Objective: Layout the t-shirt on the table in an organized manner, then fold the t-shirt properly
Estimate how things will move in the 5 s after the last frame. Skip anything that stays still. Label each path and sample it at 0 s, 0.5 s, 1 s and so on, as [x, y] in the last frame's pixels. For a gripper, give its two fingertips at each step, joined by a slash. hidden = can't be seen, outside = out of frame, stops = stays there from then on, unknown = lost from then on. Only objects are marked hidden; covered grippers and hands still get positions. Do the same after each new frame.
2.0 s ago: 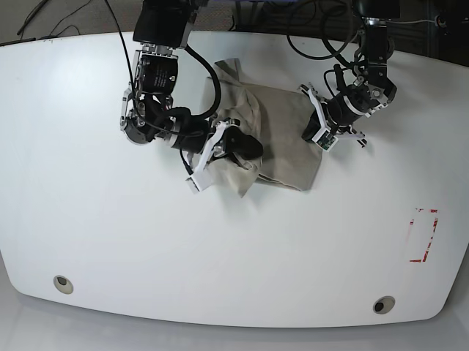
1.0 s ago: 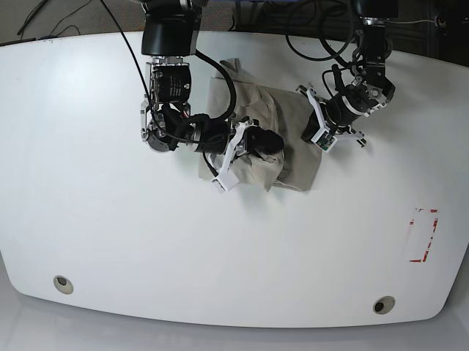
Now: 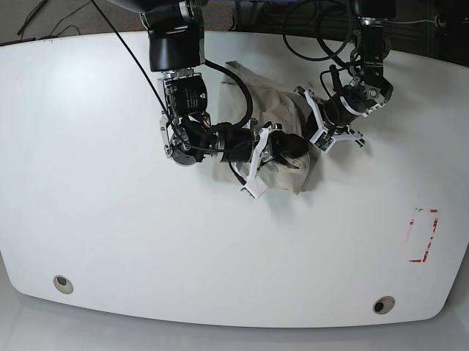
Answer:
grey-beige t-shirt: [265, 133] [267, 132] [271, 132] [272, 132] [273, 132] [273, 132] [273, 132] [276, 133] [289, 136] [304, 139] [310, 142]
robot's left gripper: [302, 138]/[302, 138] [304, 138]/[304, 138] [326, 156]/[326, 156] [399, 197]/[399, 197] [356, 196]/[356, 196] [291, 141]/[290, 141] [286, 134]/[286, 134] [294, 122]/[294, 122] [323, 138]/[322, 138] [348, 157]/[348, 157] [346, 187]/[346, 187]
robot's right gripper: [303, 154]/[301, 155] [312, 157]/[298, 164] [326, 175]/[308, 186] [282, 193]/[264, 202] [246, 202]/[245, 203] [248, 193]/[248, 193] [251, 186]/[251, 187] [247, 175]/[246, 175] [240, 153]/[239, 154] [239, 139]/[239, 140] [241, 161]/[241, 161]

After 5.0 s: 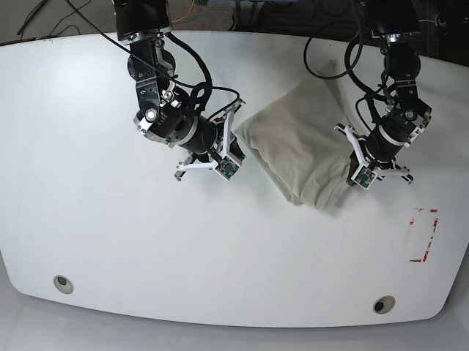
grey-beige t-shirt: [310, 142] [311, 142] [312, 142] [312, 141] [307, 137] [299, 131] stops
robot's left gripper: [346, 187]/[346, 187] [322, 166]/[322, 166] [307, 131]/[307, 131] [306, 120]/[306, 119] [326, 117]/[325, 117] [338, 123]/[338, 123] [342, 129]/[342, 129] [347, 152]/[347, 152] [352, 188]/[352, 188] [311, 191]/[311, 191] [291, 176]/[291, 176]
robot's right gripper: [241, 161]/[241, 161] [255, 181]/[254, 182] [285, 179]/[285, 179] [288, 174]/[288, 175] [269, 154]/[269, 154] [263, 134]/[263, 134] [260, 133]/[259, 133] [251, 158]/[250, 158] [194, 176]/[194, 177] [170, 164]/[170, 165] [170, 159]/[170, 159]

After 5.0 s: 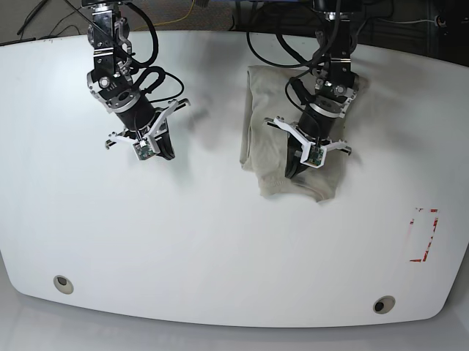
grey-beige t-shirt: [296, 130] [298, 128] [319, 125] [350, 124] [363, 122] [376, 120] [380, 119] [393, 121] [432, 125] [441, 130] [442, 131]
robot's left gripper: [291, 176]/[291, 176] [275, 158]/[275, 158] [313, 154]/[312, 154] [362, 152]/[362, 152] [371, 164]/[371, 164] [330, 157]/[330, 157] [326, 130]/[326, 130] [354, 120]/[354, 119] [401, 119]/[400, 119] [425, 117]/[425, 117] [427, 128]/[427, 128]
robot's right gripper: [170, 159]/[170, 159] [170, 157]/[169, 158] [170, 158]/[170, 158] [172, 153]/[172, 153] [172, 151]/[172, 151] [173, 152]/[172, 152] [172, 152]/[172, 152] [173, 152]/[172, 152] [173, 152]/[173, 152] [174, 148]/[173, 148] [176, 146]/[176, 147]

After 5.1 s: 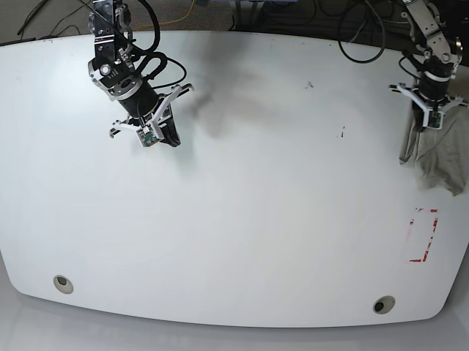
robot's left gripper: [416, 135]/[416, 135] [368, 148]/[368, 148] [363, 170]/[363, 170] [332, 151]/[332, 151] [325, 78]/[324, 78] [324, 37]/[324, 37] [323, 13]/[323, 13] [322, 2]/[322, 2] outside outside outside
robot's right gripper: [176, 147]/[176, 147] [176, 148]/[176, 148] [148, 158]/[148, 158] [110, 140]/[109, 140] [114, 82]/[114, 82] [121, 35]/[121, 35] outside outside outside outside outside

